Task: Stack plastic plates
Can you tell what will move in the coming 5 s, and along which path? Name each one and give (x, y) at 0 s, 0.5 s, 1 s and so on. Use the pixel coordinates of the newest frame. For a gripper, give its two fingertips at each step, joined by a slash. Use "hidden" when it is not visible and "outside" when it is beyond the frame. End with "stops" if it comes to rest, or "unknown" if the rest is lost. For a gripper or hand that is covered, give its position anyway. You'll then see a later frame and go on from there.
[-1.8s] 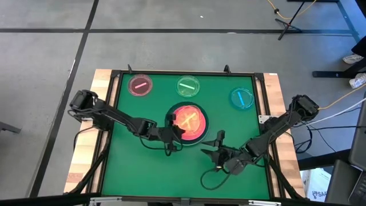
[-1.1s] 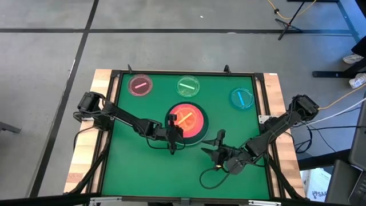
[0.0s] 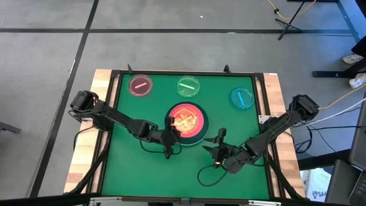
translucent blue plate: (241, 98) (241, 98) (241, 98) (241, 98) (241, 98) (239, 96) (233, 95) (212, 97) (195, 110) (187, 117) (186, 119)
robot's left gripper: (181, 133)/(181, 137) (174, 145)/(173, 149) (166, 140)/(166, 145) (166, 139)/(166, 144) stops
robot's right gripper: (203, 145)/(204, 139) (213, 125)/(216, 120) (226, 109)/(229, 104) (229, 104)/(233, 101) (230, 103)/(234, 100) (231, 100)/(231, 100) (226, 101)/(226, 101) (210, 107)/(210, 107) (196, 121)/(196, 121) (189, 128)/(189, 128) (189, 128)/(189, 126)

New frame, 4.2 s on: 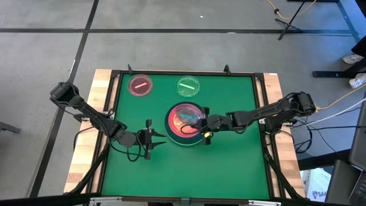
robot's left gripper: (166, 137)/(166, 142) (166, 137)/(166, 142) (166, 137)/(166, 142) (166, 137)/(166, 141) (162, 122)/(163, 126) (149, 103)/(150, 107) (145, 96)/(146, 100) (144, 94)/(145, 97) (143, 92)/(145, 95) (142, 93)/(143, 93) (143, 92)/(144, 92)
robot's right gripper: (191, 126)/(191, 126) (189, 128)/(189, 128) (189, 129)/(189, 124) (193, 144)/(192, 137) (197, 153)/(196, 146) (196, 152)/(196, 145) stops

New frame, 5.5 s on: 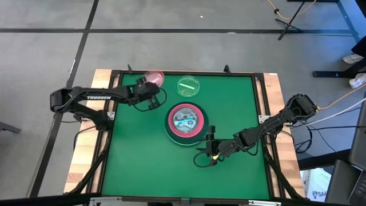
translucent pink plate: (153, 81) (168, 93) (178, 102) (183, 113) (185, 120) stops
robot's left gripper: (155, 91)/(155, 91) (167, 103)/(167, 103) (175, 113)/(175, 113) (177, 123)/(177, 123) (181, 130)/(181, 130) (181, 129)/(181, 131) (179, 127)/(179, 131) (171, 118)/(171, 122) (170, 113)/(170, 117) stops
robot's right gripper: (196, 148)/(196, 141) (196, 148)/(196, 141) (198, 146)/(198, 139) (206, 145)/(207, 138) (207, 143)/(208, 137) (207, 144)/(208, 137) (206, 139)/(207, 132) (203, 116)/(205, 110) (205, 92)/(208, 88) (202, 85)/(205, 83) (197, 85)/(200, 83)

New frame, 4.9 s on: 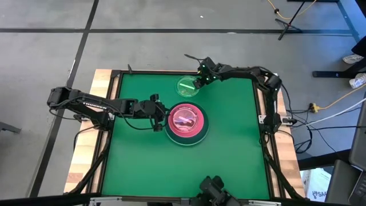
translucent green plate: (188, 86) (187, 86) (189, 89) (193, 86) (189, 98) (186, 110) (185, 116) (185, 120) stops
robot's left gripper: (170, 111)/(170, 115) (170, 111)/(170, 115) (170, 111)/(170, 115) (170, 112)/(170, 116) (170, 112)/(170, 116) (171, 112)/(171, 115) (171, 111)/(172, 115) (172, 111)/(172, 115) (166, 109)/(167, 113) (156, 103)/(156, 107) (153, 109)/(153, 112)
robot's right gripper: (196, 84)/(200, 82) (196, 84)/(198, 83) (198, 83)/(198, 83) (200, 72)/(200, 72) (194, 86)/(194, 86) (191, 103)/(191, 103) (189, 106)/(189, 105) (191, 104)/(192, 99) (206, 102)/(207, 97) (216, 103)/(217, 97) (218, 103)/(219, 98)

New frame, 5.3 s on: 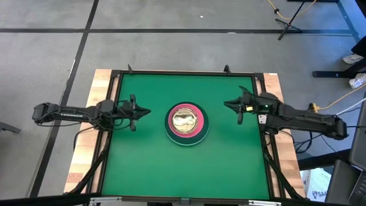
robot's left gripper: (151, 111)/(151, 111) (150, 112)/(150, 112) (150, 114)/(150, 114) (144, 114)/(144, 114) (144, 114)/(144, 114) (144, 113)/(144, 113) (144, 117)/(144, 117) stops
robot's right gripper: (224, 104)/(224, 103) (230, 105)/(230, 105) stops

